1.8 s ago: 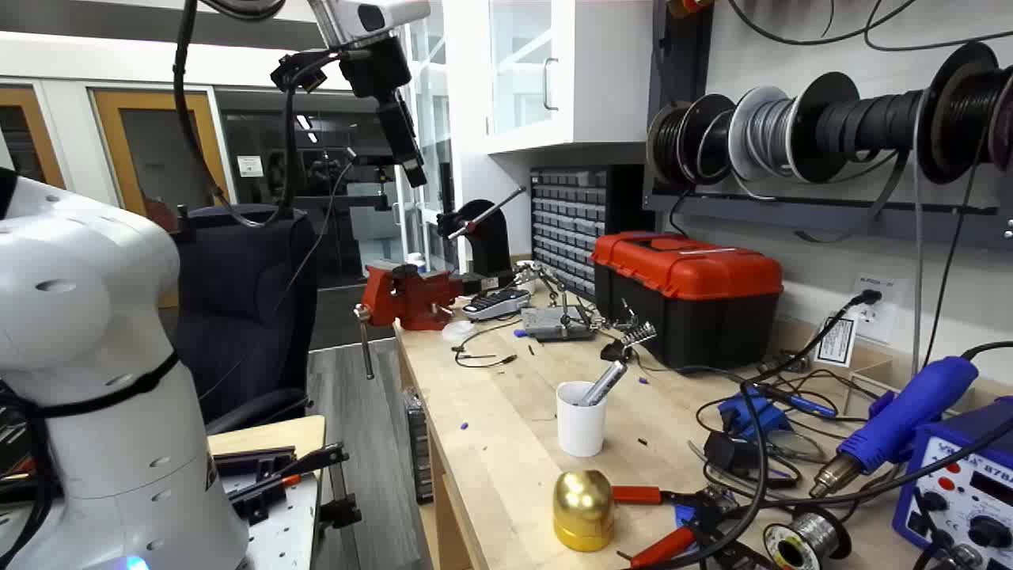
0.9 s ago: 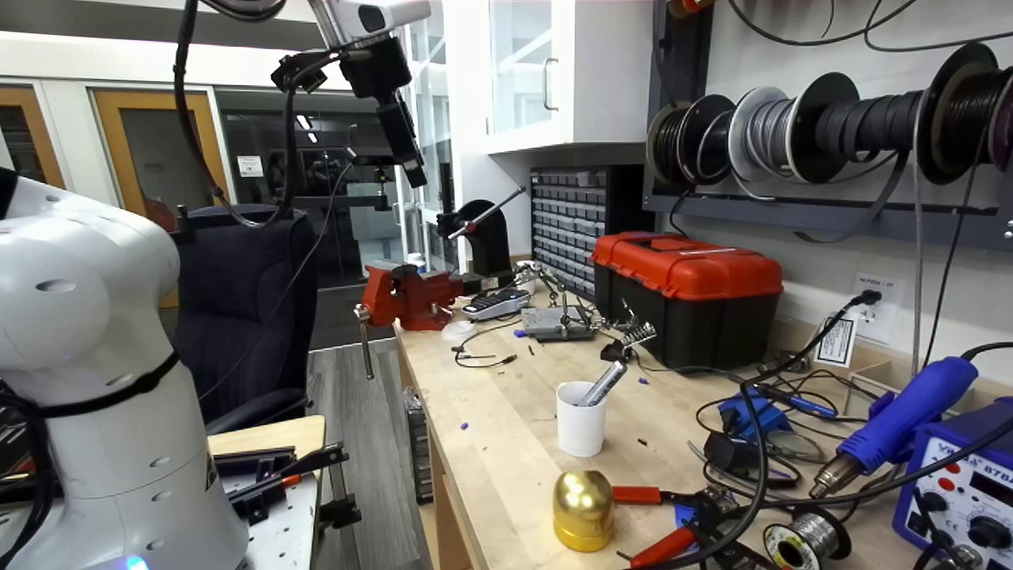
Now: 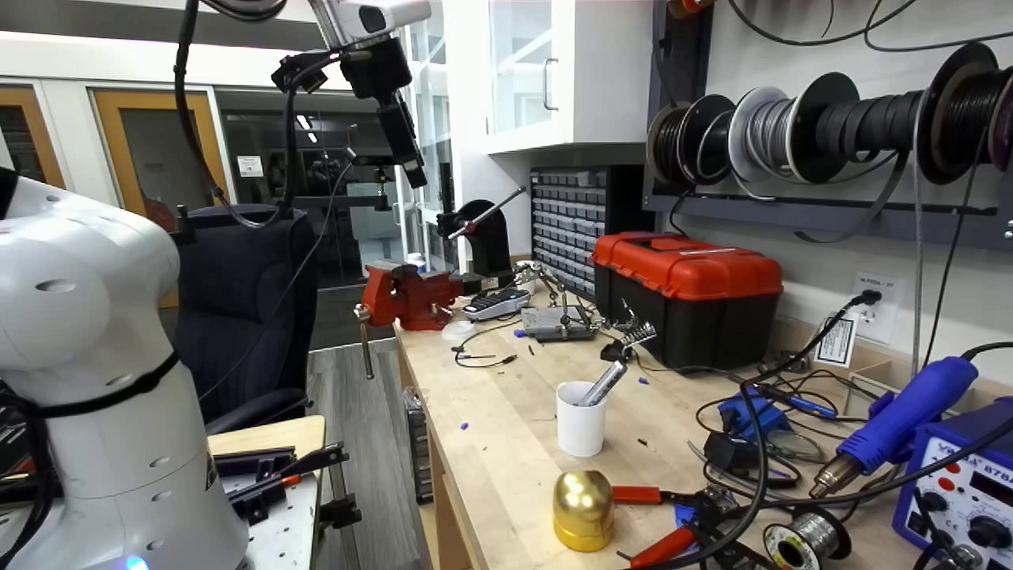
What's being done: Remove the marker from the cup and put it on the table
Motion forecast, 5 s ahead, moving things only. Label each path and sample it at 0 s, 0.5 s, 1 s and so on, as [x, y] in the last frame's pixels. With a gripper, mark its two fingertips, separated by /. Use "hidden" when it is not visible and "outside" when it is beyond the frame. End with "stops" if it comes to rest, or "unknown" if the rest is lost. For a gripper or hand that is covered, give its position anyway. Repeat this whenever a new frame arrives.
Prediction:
gripper: [421, 184]/[419, 166] [425, 186]/[424, 170] [426, 187]/[424, 170] [445, 195]/[444, 177] [497, 205]/[493, 188] [534, 223]/[527, 206] [548, 247]/[541, 229] [548, 250]/[540, 231] [562, 271]/[555, 251] [581, 295]/[572, 272] [604, 316]/[593, 291]

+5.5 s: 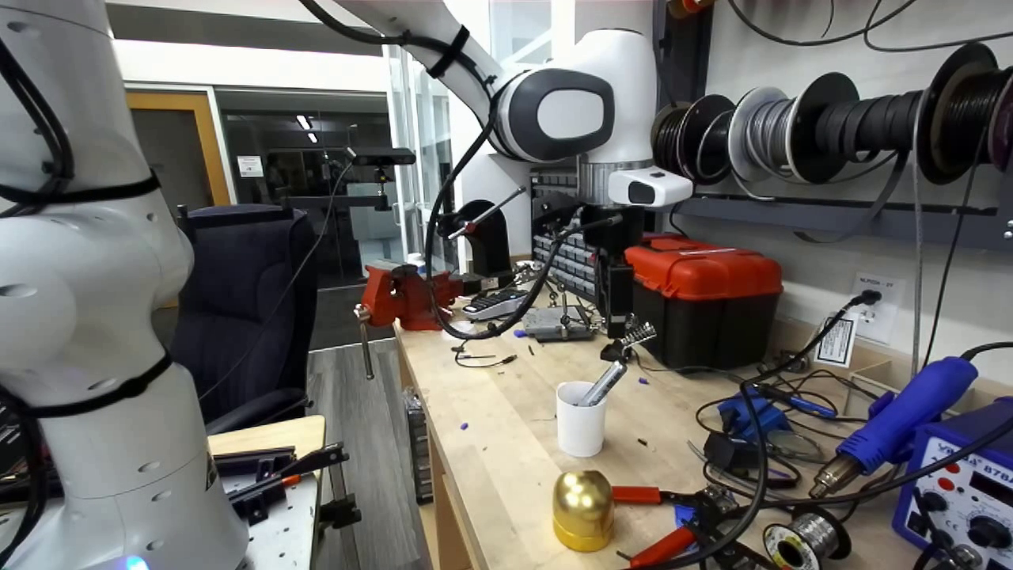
grey marker with black cap: [595, 396] [595, 396] [595, 396] [595, 396] [595, 396] [595, 396] [594, 396] [595, 392] [601, 368] [596, 330] [556, 280]
gripper: [616, 336]/[606, 309] [616, 357]/[607, 329] [612, 375]/[604, 346] [616, 383]/[607, 353] [621, 388]/[611, 357] [616, 399]/[608, 370] [617, 395]/[613, 383] [620, 390]/[618, 384] [625, 364]/[623, 358] [630, 309]/[627, 305] [581, 265]/[578, 263]

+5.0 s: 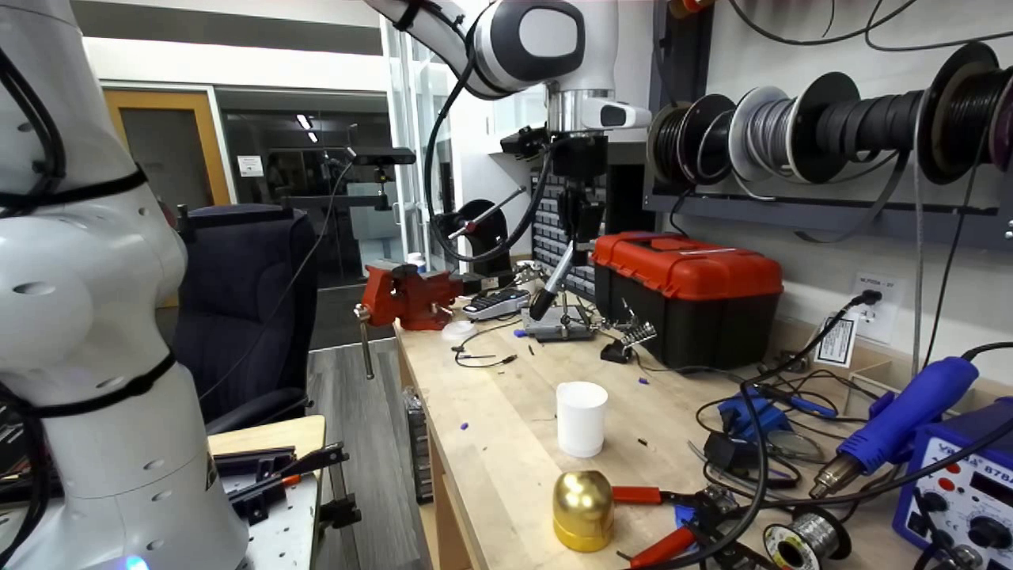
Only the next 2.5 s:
grey marker with black cap: [556, 280] [539, 293] [532, 323] [532, 355] [541, 378] [541, 378]
gripper: [581, 265]/[578, 263] [562, 282]/[558, 279] [551, 318]/[548, 315] [547, 345]/[543, 340] [570, 358]/[557, 341] [568, 357]/[555, 336]

